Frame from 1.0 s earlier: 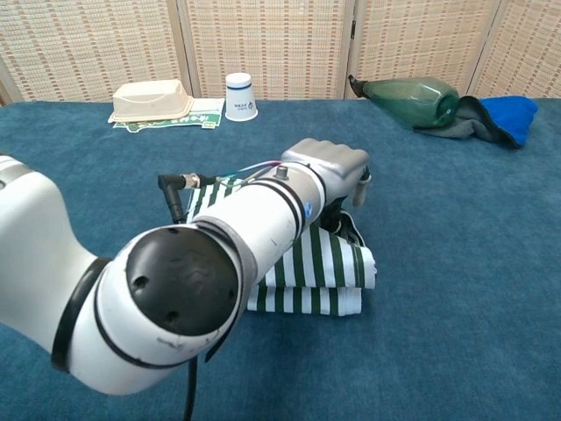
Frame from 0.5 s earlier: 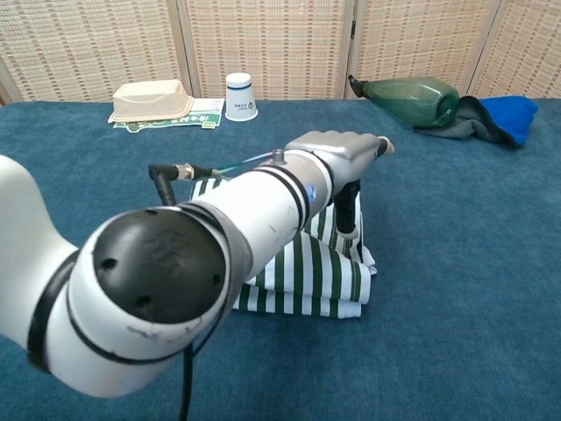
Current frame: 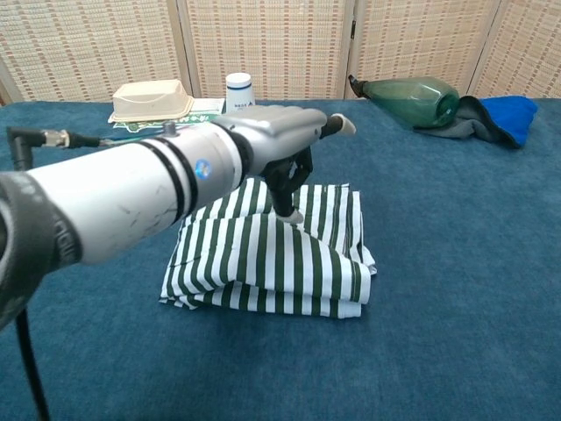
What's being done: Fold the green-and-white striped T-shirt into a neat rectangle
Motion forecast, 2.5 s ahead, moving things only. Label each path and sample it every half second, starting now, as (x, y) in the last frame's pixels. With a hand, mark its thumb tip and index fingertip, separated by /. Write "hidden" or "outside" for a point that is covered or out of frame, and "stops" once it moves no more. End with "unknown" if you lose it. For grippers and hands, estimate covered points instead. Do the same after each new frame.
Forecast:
silver five-fingered robot hand: (300, 219)/(353, 132) (281, 274)/(340, 191) (276, 295)/(337, 208) (185, 227)/(236, 128) outside outside

